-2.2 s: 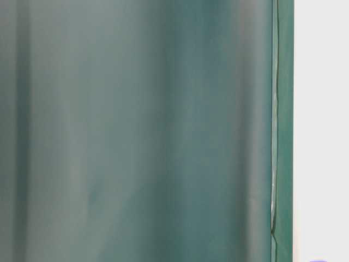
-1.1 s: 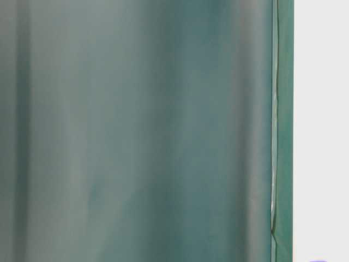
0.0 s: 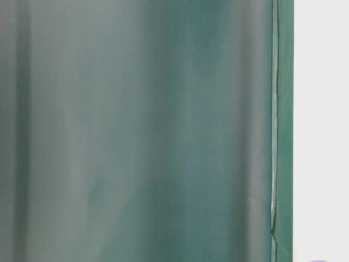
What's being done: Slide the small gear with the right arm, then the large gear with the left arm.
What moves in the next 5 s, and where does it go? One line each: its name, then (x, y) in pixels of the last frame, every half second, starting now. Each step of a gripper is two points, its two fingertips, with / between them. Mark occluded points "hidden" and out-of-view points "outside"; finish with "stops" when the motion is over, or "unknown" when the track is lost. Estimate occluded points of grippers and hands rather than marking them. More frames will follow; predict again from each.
small blue gear: hidden hidden hidden hidden hidden (327, 34) (328, 151) (330, 201) (331, 219) (331, 214) (327, 132)
right gripper: outside outside outside outside outside (313, 32)/(315, 26) (313, 153)/(315, 147) (314, 206)/(316, 200) (315, 228)/(318, 222) (317, 219)/(318, 213) (310, 135)/(312, 130)

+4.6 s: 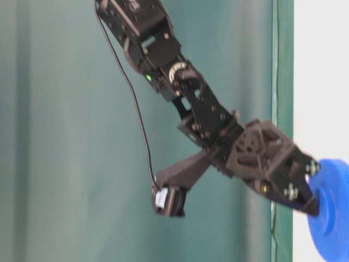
small blue gear: (331, 211) (326, 108) hidden hidden hidden hidden hidden hidden hidden hidden hidden
right gripper: (317, 215)/(318, 209) (308, 110)/(310, 105) outside outside outside outside outside outside outside outside outside

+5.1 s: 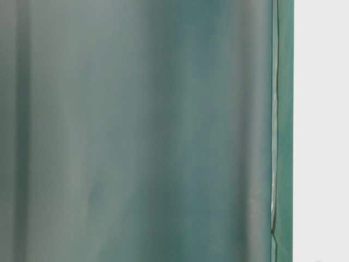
large blue gear: hidden hidden (326, 195) (327, 124) (330, 56) (330, 29) (331, 31) (329, 114) (326, 228) (325, 252) (324, 255)
left gripper: outside outside (309, 193)/(311, 198) (311, 117)/(313, 122) (316, 42)/(318, 47) (317, 13)/(320, 18) (318, 15)/(320, 20) (313, 108)/(315, 113) (311, 232)/(313, 237) outside outside

